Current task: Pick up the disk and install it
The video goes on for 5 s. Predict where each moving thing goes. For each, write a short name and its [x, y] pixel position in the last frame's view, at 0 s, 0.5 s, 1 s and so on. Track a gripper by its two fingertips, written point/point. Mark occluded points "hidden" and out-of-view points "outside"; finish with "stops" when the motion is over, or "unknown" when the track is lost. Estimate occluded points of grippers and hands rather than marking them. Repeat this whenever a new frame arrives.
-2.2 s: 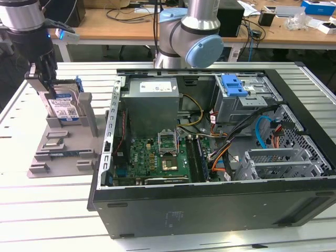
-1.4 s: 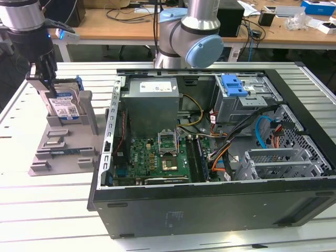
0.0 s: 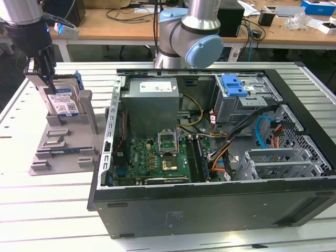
hard drive in blue caddy: [62, 97] [61, 94] [60, 92] [60, 90] [59, 88] [59, 86] [58, 83] [57, 81] [56, 77] [56, 74] [55, 71]
black robot gripper: [50, 93]/[53, 87] [50, 90]/[52, 84] [49, 88]/[52, 81] [48, 86]/[51, 79] [47, 83]/[50, 76] [46, 80]/[49, 74] [45, 77]/[48, 71] [44, 74]/[47, 67] [42, 70]/[45, 63] [41, 66]/[44, 60] [40, 63]/[43, 56]

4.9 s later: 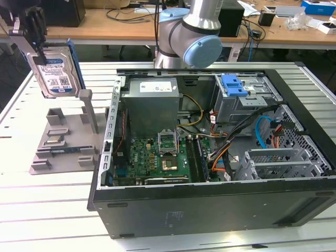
hard drive in blue caddy: [55, 72] [54, 68] [52, 63] [51, 56] [49, 50] [47, 44] [45, 39] [43, 33] [41, 27] [39, 20] [38, 17]
black robot gripper: [40, 64]/[43, 57] [38, 59]/[42, 53] [36, 53]/[40, 47] [34, 46]/[37, 40] [31, 40]/[35, 33] [28, 34]/[33, 28] [26, 28]/[30, 22] [24, 22]/[28, 16] [21, 15]/[26, 9] [18, 8]/[23, 3] [17, 4]/[21, 1]

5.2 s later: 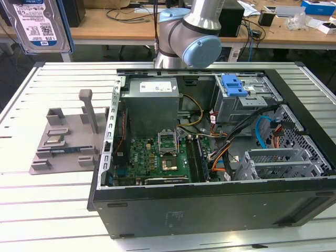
hard drive in blue caddy: [37, 16] [38, 16] [43, 16] [52, 16] [62, 16] [71, 16] [80, 16] [90, 16] [99, 16] [108, 16] [117, 17]
black robot gripper: [16, 3]/[20, 0] [17, 3]/[22, 0] [22, 3]/[27, 0] [33, 3]/[37, 0] [43, 3]/[47, 0] [54, 3]/[57, 0] [64, 3]/[67, 0] [73, 3]/[76, 0] [83, 3]/[86, 0] [92, 3]/[94, 0] [102, 4]/[104, 0]

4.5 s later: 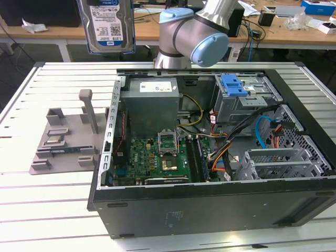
hard drive in blue caddy: [108, 16] [117, 17] [125, 17] [133, 17] [133, 21] [133, 25] [134, 29] [134, 32] [134, 35] [134, 40] [134, 44]
black robot gripper: [92, 3]/[94, 0] [102, 4]/[104, 0] [111, 4]/[113, 0] [120, 4]/[121, 0] [120, 8]/[121, 3] [120, 12]/[121, 7] [121, 15]/[122, 10] [121, 19]/[122, 13] [120, 22]/[121, 16] [120, 26]/[121, 20] [120, 30]/[121, 23]

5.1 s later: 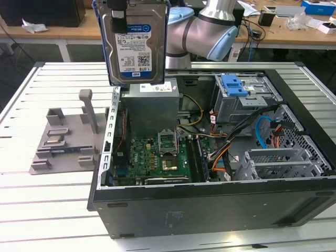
hard drive in blue caddy: [134, 45] [134, 47] [135, 55] [135, 61] [135, 68] [135, 74] [136, 81] [136, 90] [136, 101] [155, 104] [177, 105]
black robot gripper: [120, 31]/[121, 24] [120, 34]/[121, 27] [119, 43]/[120, 35] [119, 49]/[120, 41] [119, 56]/[120, 48] [118, 62]/[119, 54] [117, 69]/[119, 60] [117, 78]/[118, 69] [116, 92]/[118, 81] [137, 95]/[137, 84] [161, 96]/[161, 86]

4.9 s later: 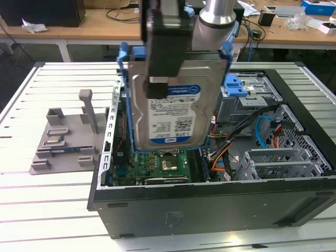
hard drive in blue caddy: [173, 105] [193, 106] [213, 106] [234, 107] [254, 108] [274, 109] [289, 110] [309, 111] [315, 114] [319, 116] [322, 118]
black robot gripper: [157, 96]/[157, 86] [179, 97]/[178, 86] [201, 98]/[199, 87] [225, 99]/[221, 88] [247, 99]/[243, 89] [269, 101]/[263, 90] [286, 102]/[280, 91] [307, 102]/[300, 91] [316, 106]/[309, 95] [323, 110]/[315, 99] [328, 113]/[319, 102]

